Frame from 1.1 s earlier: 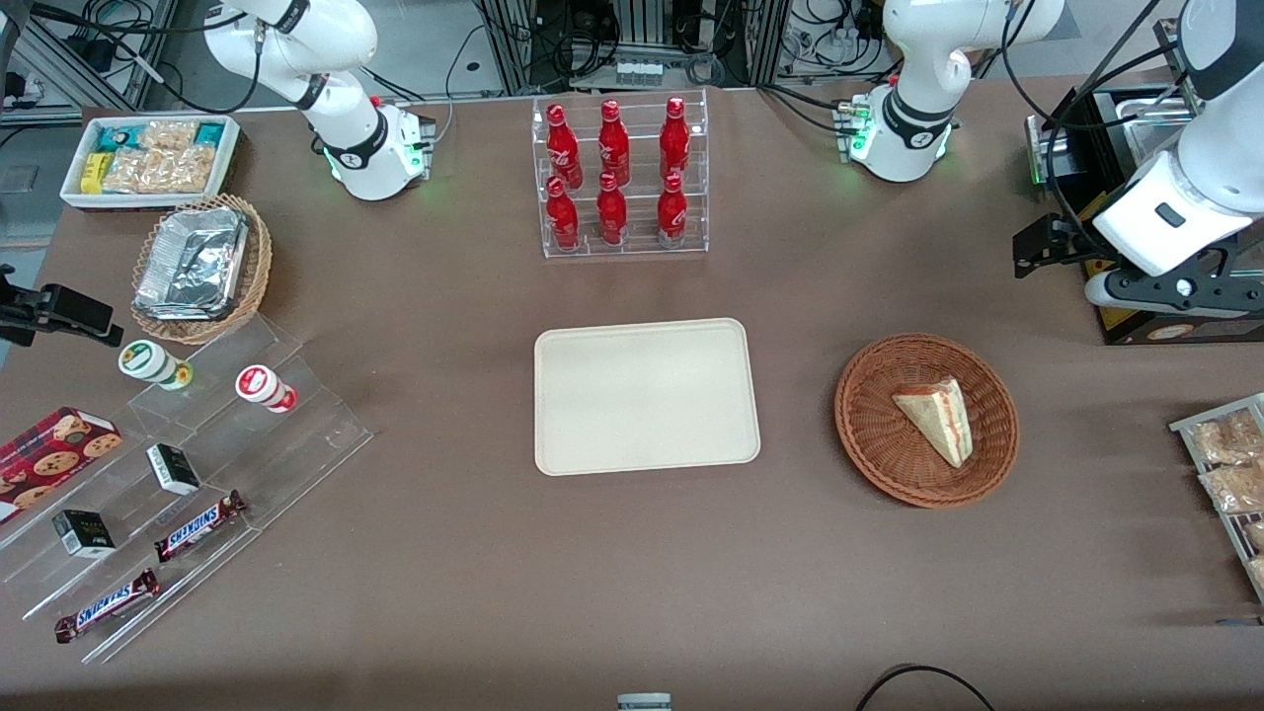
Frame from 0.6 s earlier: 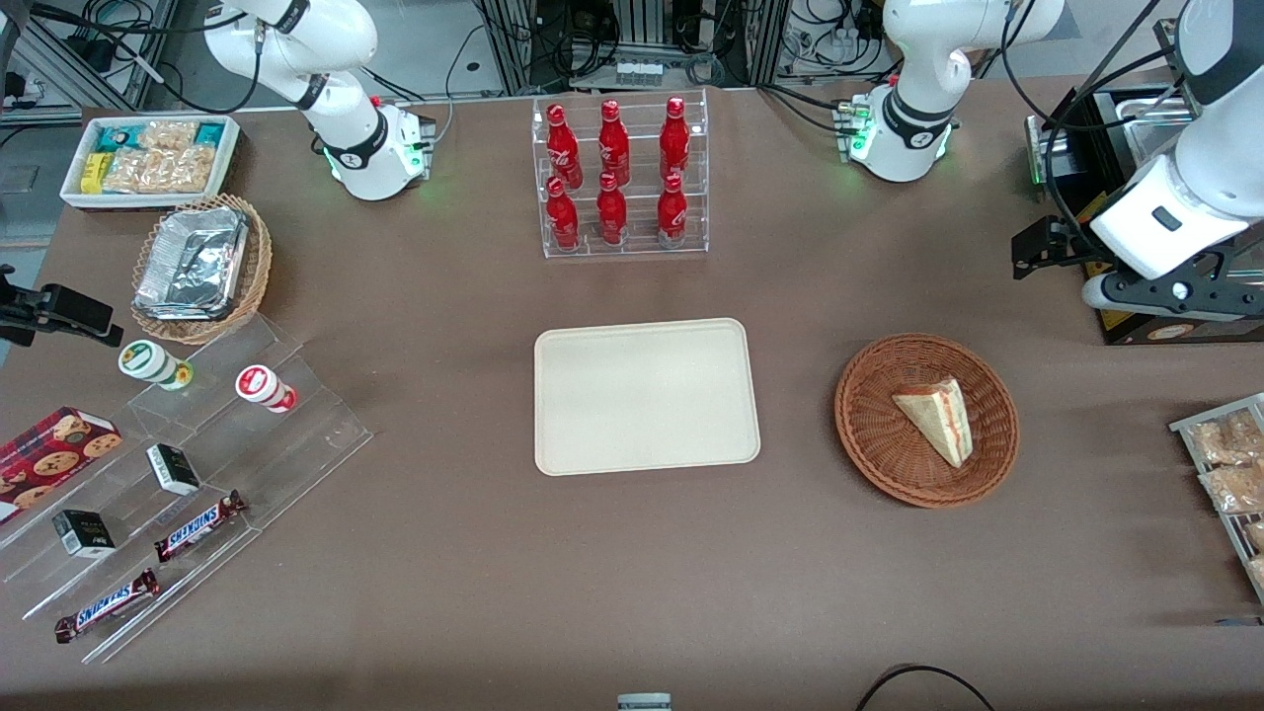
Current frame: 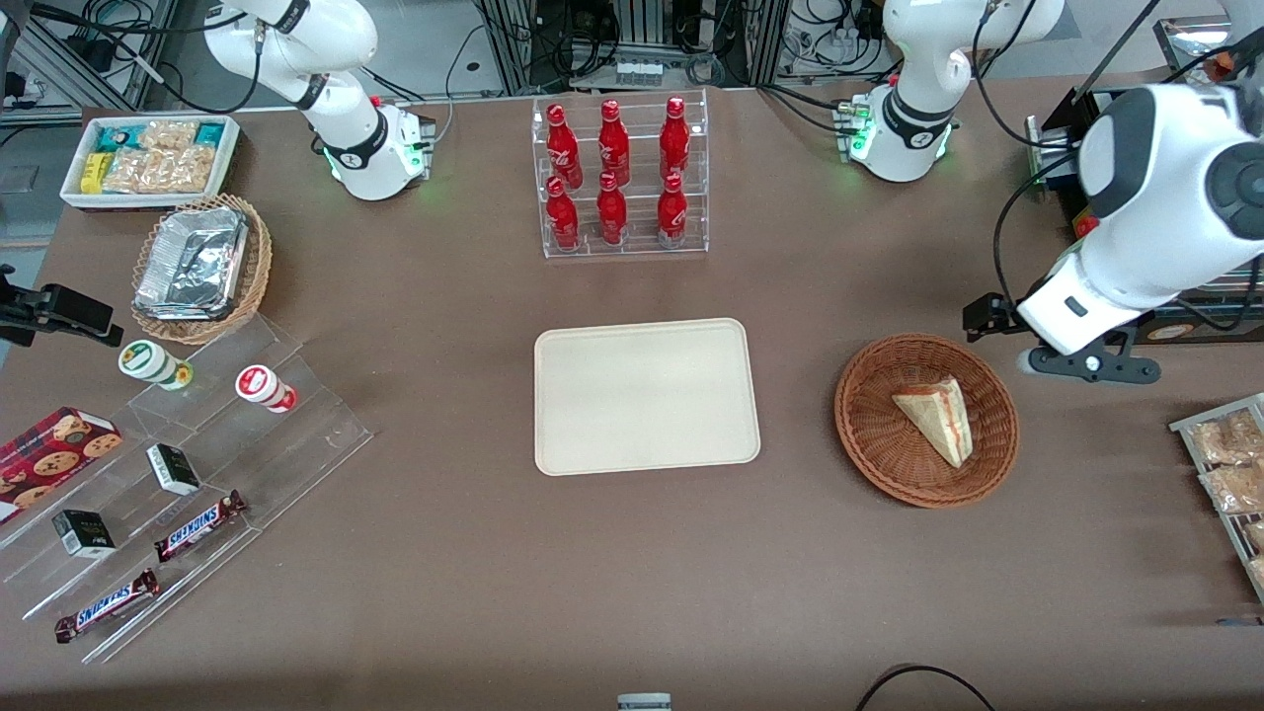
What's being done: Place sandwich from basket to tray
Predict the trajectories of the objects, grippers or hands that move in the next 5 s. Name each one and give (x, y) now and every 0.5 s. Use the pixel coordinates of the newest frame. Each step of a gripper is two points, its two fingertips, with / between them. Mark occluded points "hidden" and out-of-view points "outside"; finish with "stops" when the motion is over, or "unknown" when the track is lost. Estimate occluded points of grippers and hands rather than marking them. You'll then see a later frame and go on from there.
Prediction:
triangular sandwich: (940, 419) (940, 419) (940, 419) (940, 419) (940, 419) (940, 419) (941, 418) (946, 413) (939, 410) (860, 416) (755, 420)
gripper: (974, 335)/(1044, 343) (945, 359)/(1009, 366) (939, 370)/(998, 370) (938, 394)/(984, 368) (936, 406)/(973, 371) (926, 416)/(962, 383) (925, 416)/(952, 390) (934, 404)/(945, 395) (941, 395)/(949, 390) (856, 399)/(865, 396) (744, 396)/(753, 393)

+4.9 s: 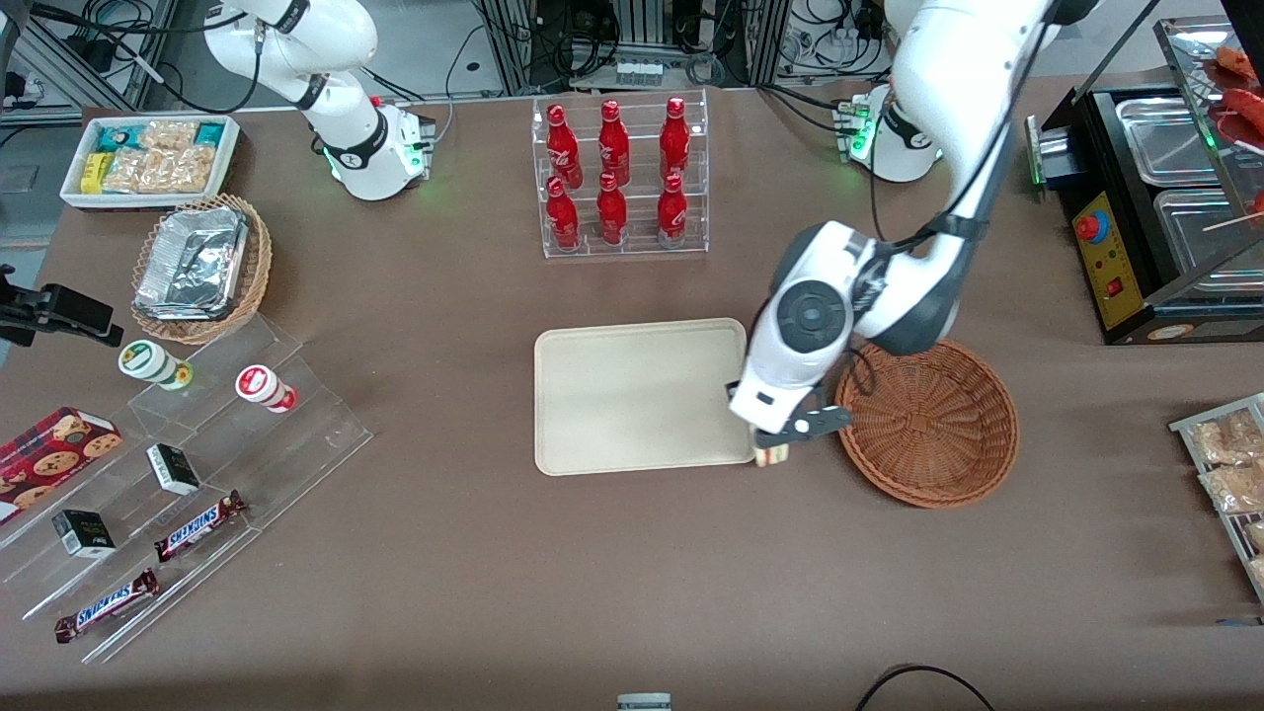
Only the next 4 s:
triangular sandwich: (770, 423) (671, 403) (646, 395) stops
gripper: (760, 398)/(769, 396) (661, 380)/(669, 378) (639, 374)/(647, 372) (640, 379)/(648, 377) (619, 387)/(659, 375) (621, 378)/(678, 360) (705, 398)/(769, 384) (837, 401)/(907, 397) (937, 367)/(1010, 371)

